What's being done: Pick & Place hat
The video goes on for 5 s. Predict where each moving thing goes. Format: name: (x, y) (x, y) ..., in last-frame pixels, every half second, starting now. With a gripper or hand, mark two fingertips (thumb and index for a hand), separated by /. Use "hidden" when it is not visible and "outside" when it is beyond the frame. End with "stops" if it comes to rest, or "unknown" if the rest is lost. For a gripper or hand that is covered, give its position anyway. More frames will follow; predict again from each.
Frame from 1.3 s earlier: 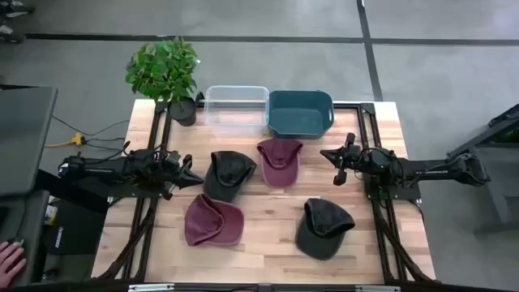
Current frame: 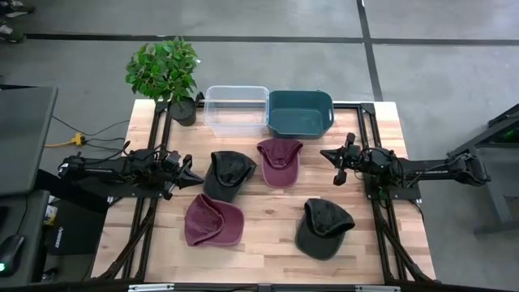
robot's left gripper: (203, 184)/(203, 184) (203, 184)/(203, 184) (203, 184)/(203, 184) (203, 184)/(203, 184) (203, 184)/(203, 184) (203, 184)/(203, 184) (203, 184)/(203, 184) (204, 181)/(204, 181) (205, 176)/(204, 177) (202, 155)/(199, 159) (198, 149)/(200, 154)

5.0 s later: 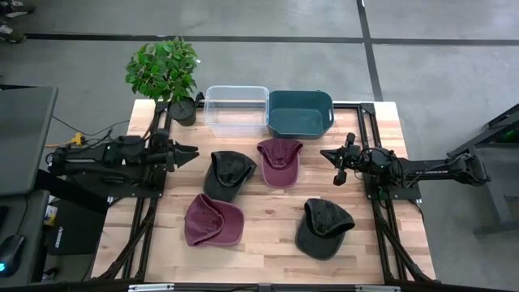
robot's left gripper: (198, 149)/(200, 154) (202, 149)/(208, 155) (192, 150)/(204, 153) (197, 156)/(209, 160) (196, 160)/(214, 164) (203, 159)/(222, 162) (206, 161)/(225, 165) (207, 165)/(225, 168) (211, 168)/(221, 170) (212, 169)/(217, 170) (213, 170)/(215, 170)

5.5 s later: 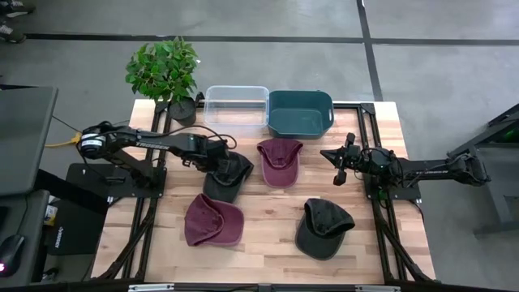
black baseball cap: (227, 176) (226, 174) (227, 172) (228, 170) (230, 169) (230, 153) (231, 136) (237, 116) (238, 108) (237, 102) (238, 101)
robot's left gripper: (213, 170)/(214, 170) (216, 164)/(216, 164) (217, 161)/(217, 161) (222, 162)/(222, 162) (222, 157)/(222, 158) (225, 143)/(225, 143) (226, 125)/(226, 125) (229, 103)/(229, 103) (233, 92)/(233, 92) (235, 91)/(235, 91) (236, 87)/(236, 87)

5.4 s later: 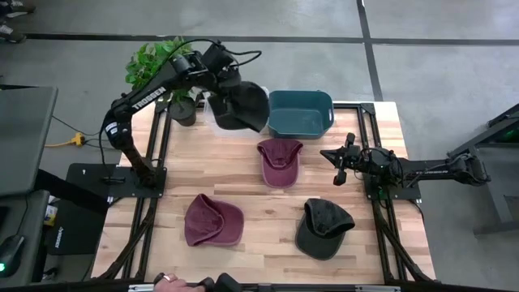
small black camera device: (221, 285) (221, 276) (222, 269) (224, 266) (224, 265) (226, 270) hidden hidden hidden hidden hidden
hand on the left: (195, 290)/(204, 287) (195, 287)/(205, 277) (196, 282)/(208, 267) (199, 278)/(213, 261) (198, 279)/(212, 260) (201, 286)/(213, 269) outside outside outside outside outside
hand on the right: outside outside (223, 269)/(208, 271) (227, 264)/(210, 269) (228, 266)/(211, 271) (229, 278)/(213, 281) outside outside outside outside outside
robot's left gripper: (236, 95)/(236, 95) (238, 95)/(238, 95) (237, 93)/(237, 93) (240, 87)/(241, 88) (239, 88)/(240, 94) (240, 86)/(243, 93) (246, 103)/(250, 109) (249, 135)/(254, 140) (234, 160)/(237, 166) (230, 176)/(231, 183) (235, 184)/(233, 192)

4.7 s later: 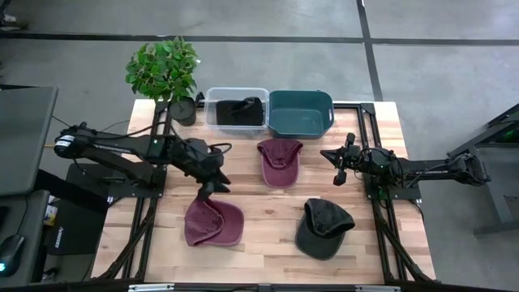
robot's left gripper: (231, 185)/(230, 192) (237, 177)/(237, 184) stops
robot's right gripper: (320, 152)/(320, 152) (319, 152)/(319, 152) (319, 152)/(319, 152) (319, 152)/(319, 152) (319, 157)/(319, 157) (318, 166)/(318, 166) (321, 174)/(321, 173) (341, 194)/(338, 185) (345, 215)/(341, 204) (356, 235)/(351, 224) (354, 236)/(350, 224)

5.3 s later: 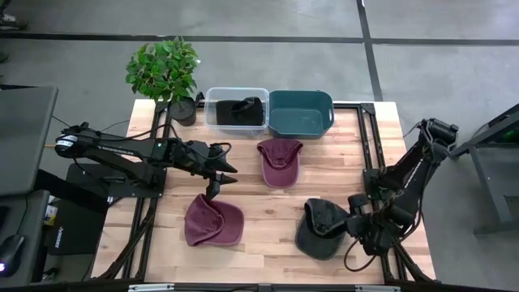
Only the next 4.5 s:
black baseball cap: (323, 229) (323, 229) (322, 229) (320, 228) (319, 227) (318, 225) (311, 217) (301, 208) (288, 201) (276, 198)
robot's right gripper: (352, 235)/(347, 220) (348, 232)/(343, 218) (343, 235)/(337, 221) (340, 231)/(336, 222) (339, 228)/(339, 227) (338, 221)/(337, 221) (327, 212)/(327, 212) (319, 203)/(318, 202) (305, 198)/(305, 197) (296, 201)/(296, 200)

